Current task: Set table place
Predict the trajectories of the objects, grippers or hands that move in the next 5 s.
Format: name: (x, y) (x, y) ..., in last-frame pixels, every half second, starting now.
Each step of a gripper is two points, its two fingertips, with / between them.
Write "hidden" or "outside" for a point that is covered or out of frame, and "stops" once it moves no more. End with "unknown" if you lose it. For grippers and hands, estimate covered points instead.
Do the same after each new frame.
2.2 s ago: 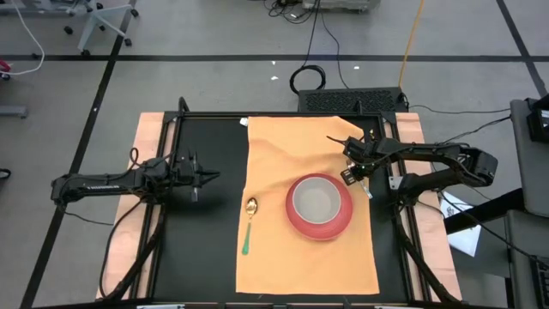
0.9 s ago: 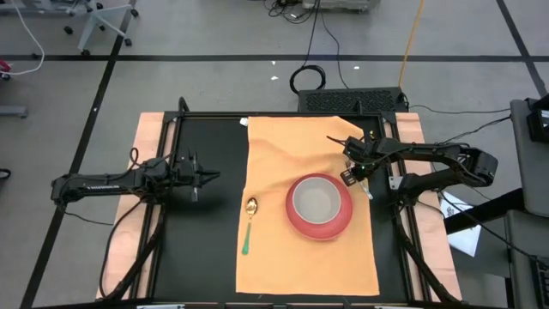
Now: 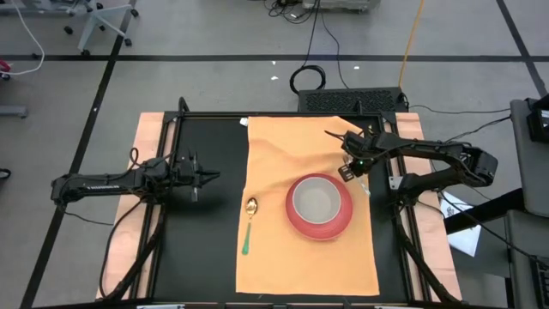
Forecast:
fork with light blue handle: (357, 176) (360, 177) (356, 175) (351, 180) (348, 186) (346, 192) (344, 194) stops
right gripper: (353, 173)/(356, 171) (357, 174)/(359, 173) (353, 173)/(356, 172) (349, 177)/(352, 177) (346, 183)/(348, 182) (344, 188)/(346, 187) (342, 190)/(344, 189) stops

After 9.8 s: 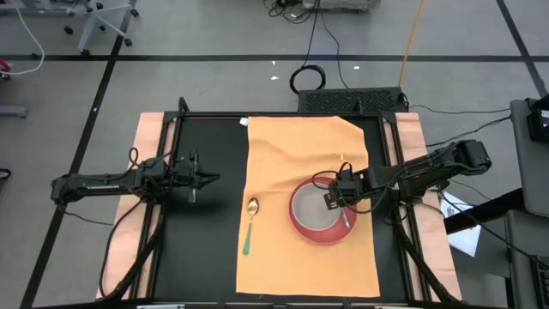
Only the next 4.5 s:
left gripper: (220, 174)/(220, 177) (220, 175)/(220, 177) (220, 174)/(219, 176) (220, 172)/(219, 174) (220, 170)/(219, 172) (226, 175)/(225, 178) (235, 183)/(234, 185) (242, 188)/(240, 191) stops
right gripper: (337, 202)/(344, 199) (334, 191)/(342, 192) (334, 185)/(341, 186) (336, 180)/(340, 182) (338, 176)/(339, 178) (338, 176)/(339, 178) (337, 177)/(338, 179) (337, 178)/(338, 180) (339, 176)/(339, 177) (341, 173)/(341, 175)

